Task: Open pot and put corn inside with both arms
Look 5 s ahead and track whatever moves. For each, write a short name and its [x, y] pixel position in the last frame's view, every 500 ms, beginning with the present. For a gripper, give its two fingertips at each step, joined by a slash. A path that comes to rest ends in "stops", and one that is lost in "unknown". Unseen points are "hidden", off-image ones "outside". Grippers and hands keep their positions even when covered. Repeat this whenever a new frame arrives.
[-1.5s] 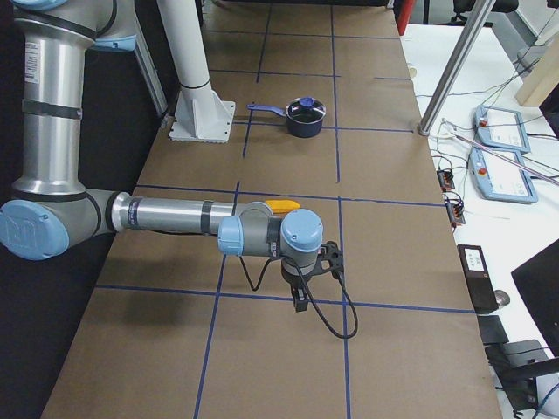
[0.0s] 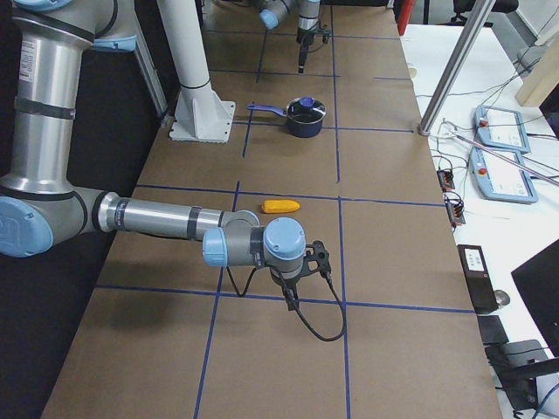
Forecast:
glass lid with blue knob: [306, 108] [306, 108] [306, 108] [306, 108] [306, 108] [306, 108] [306, 108] [306, 99] [307, 83] [301, 80] [296, 80]
left gripper: [293, 310]/[293, 303] [293, 308]/[293, 301] [293, 306]/[292, 300] [293, 306]/[292, 300] [293, 306]/[292, 299] [293, 306]/[292, 299] [293, 306]/[292, 299] [293, 306]/[292, 299] [293, 306]/[292, 299] [292, 303]/[291, 297] [292, 297]/[291, 290]
right gripper: [300, 73]/[301, 70] [304, 91]/[304, 87] [306, 103]/[306, 99] [304, 105]/[304, 101] [303, 107]/[303, 102] [303, 107]/[303, 102] [304, 107]/[304, 103] [305, 96]/[305, 93] [305, 80]/[305, 76] [299, 77]/[300, 74] [296, 78]/[297, 74]

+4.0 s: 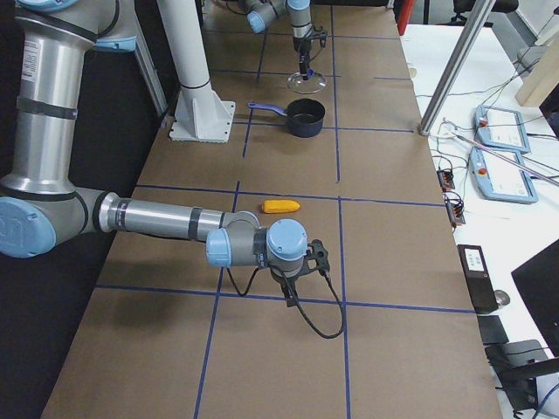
yellow corn cob: [281, 206] [281, 206] [281, 206] [281, 206] [281, 206] [281, 206] [281, 206] [288, 177] [298, 131] [304, 109] [304, 114]
left gripper: [293, 306]/[292, 299] [292, 303]/[291, 297] [293, 296]/[291, 289] [293, 275]/[291, 268] [284, 239]/[284, 232] [280, 220]/[281, 213] [280, 215]/[281, 209] [287, 184]/[288, 178] [297, 137]/[298, 131] [302, 114]/[303, 108] [301, 115]/[302, 110]
right gripper: [305, 79]/[305, 75] [299, 77]/[300, 74] [296, 78]/[297, 75] [297, 81]/[298, 78] [300, 74]/[300, 70] [301, 69]/[301, 66] [302, 67]/[302, 64] [302, 64]/[302, 60] [302, 60]/[302, 56] stops

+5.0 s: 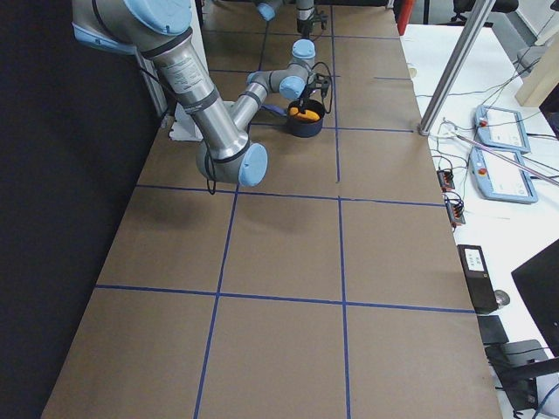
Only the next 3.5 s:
left gripper: [301, 115]/[302, 110] [305, 157]/[305, 151] [308, 198]/[309, 192] [308, 234]/[308, 227] [303, 265]/[303, 258] [298, 296]/[298, 289] stops

